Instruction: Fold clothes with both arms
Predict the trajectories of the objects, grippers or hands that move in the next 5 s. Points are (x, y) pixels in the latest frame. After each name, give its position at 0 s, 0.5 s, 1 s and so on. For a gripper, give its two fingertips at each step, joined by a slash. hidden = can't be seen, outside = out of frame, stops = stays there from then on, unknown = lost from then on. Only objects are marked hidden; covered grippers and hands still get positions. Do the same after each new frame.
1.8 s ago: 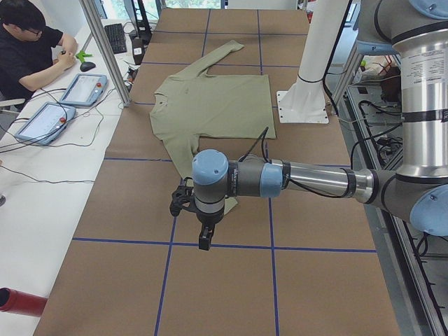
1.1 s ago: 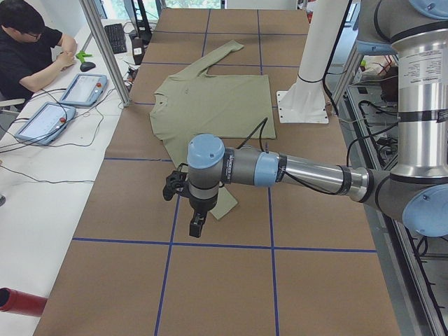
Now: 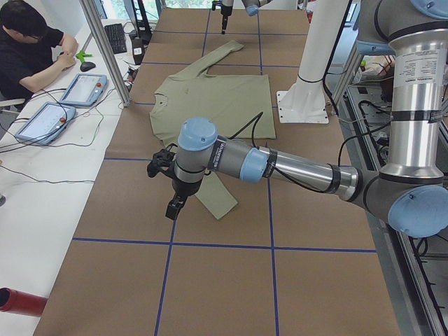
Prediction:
robot's right gripper: (222, 34)/(223, 28) (226, 40)/(227, 35) (230, 42)/(231, 39) (232, 44)/(233, 41) (233, 42)/(233, 42) (233, 42)/(233, 41) (224, 36)/(225, 36) (209, 30)/(209, 30) (186, 33)/(186, 33) (175, 57)/(175, 56) (181, 79)/(181, 79)

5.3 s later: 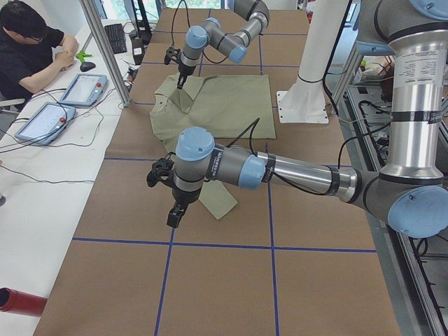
robot's left gripper: (175, 225)/(188, 203) (174, 224)/(188, 202) (153, 213)/(170, 193) (156, 197)/(171, 179) (191, 205)/(198, 185) (207, 216)/(210, 199) (211, 219)/(214, 204) (215, 217)/(217, 204) (216, 223)/(219, 210) (217, 221)/(219, 211) (218, 214)/(218, 214)
robot's right gripper: (180, 87)/(180, 86) (175, 93)/(178, 84) (168, 83)/(173, 72) (164, 60)/(168, 51) (174, 41)/(176, 33) (184, 34)/(185, 27) stops

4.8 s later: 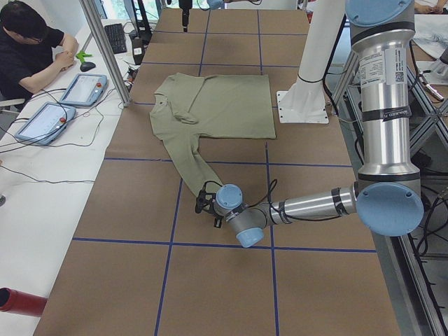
olive green long-sleeve shirt: (206, 117) (206, 116) (207, 115) (207, 113) (208, 111) (208, 109) (210, 108) stops
robot's left gripper: (217, 218)/(218, 213) (220, 207)/(220, 207) (218, 185)/(218, 185) (201, 146)/(201, 146) (184, 104)/(185, 103) (170, 75)/(170, 75) (181, 64)/(181, 63) (191, 65)/(191, 64) (192, 64)/(192, 63) (191, 67)/(189, 54) (194, 72)/(194, 59)
robot's right gripper: (186, 33)/(187, 25) (186, 32)/(187, 25) (185, 32)/(187, 25) (185, 32)/(187, 24) (185, 32)/(187, 24) (185, 32)/(187, 24) (186, 32)/(187, 24) (186, 32)/(187, 24) (186, 32)/(187, 25) (186, 32)/(187, 25) (196, 40)/(197, 33)

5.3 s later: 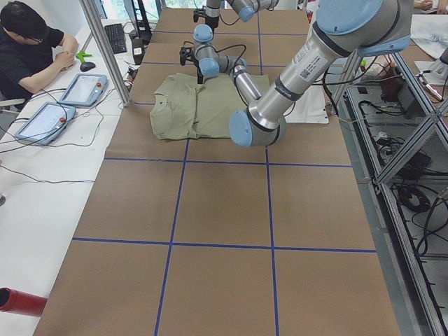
robot's left gripper: (200, 84)/(201, 69) (217, 105)/(218, 89) (243, 119)/(243, 102) (259, 130)/(257, 114) (264, 136)/(261, 123) (267, 138)/(265, 126) (270, 140)/(267, 128) (271, 138)/(268, 127) (272, 138)/(270, 128) (273, 138)/(271, 129) (271, 133)/(271, 133)
robot's right gripper: (209, 50)/(211, 42) (232, 60)/(235, 55) (249, 67)/(252, 63) (252, 65)/(255, 63) stops

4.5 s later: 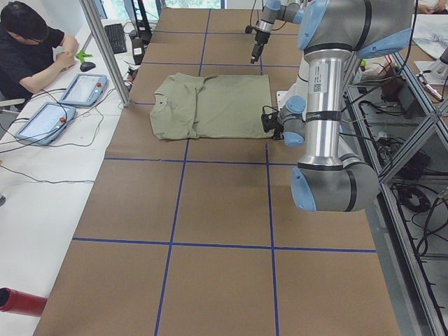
robot's left gripper: (273, 138)/(271, 129) (271, 134)/(271, 133) (272, 126)/(271, 126) (271, 115)/(271, 115) (269, 111)/(269, 111) stops
robot's right gripper: (252, 64)/(255, 62) (252, 65)/(255, 62) (251, 65)/(255, 62) (254, 67)/(260, 65) (259, 73)/(265, 71) (261, 75)/(266, 73) (262, 77)/(266, 75) stops

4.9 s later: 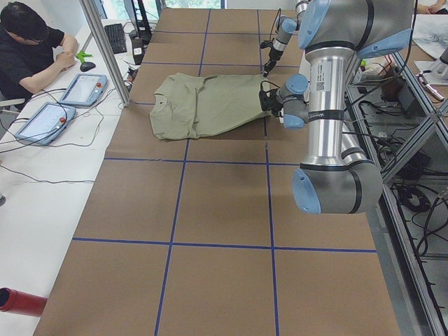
olive green long-sleeve shirt: (208, 105) (209, 106) (210, 107) (210, 108) (206, 108) (203, 108) stops
robot's left gripper: (269, 109)/(269, 109) (278, 97)/(278, 96) (276, 80)/(276, 79) (249, 91)/(249, 91) (220, 99)/(220, 98) (189, 109)/(189, 108) (176, 126)/(176, 125) (171, 135)/(172, 135) (171, 136)/(171, 136) (171, 138)/(172, 134) (173, 138)/(179, 124)
robot's right gripper: (264, 77)/(265, 77) (268, 63)/(269, 63) (264, 49)/(264, 49) (243, 51)/(244, 50) (228, 51)/(228, 51) (206, 56)/(206, 56) (190, 69)/(191, 69) (184, 72)/(185, 72) (184, 71)/(185, 71) (184, 73)/(186, 71) (181, 72)/(185, 64)

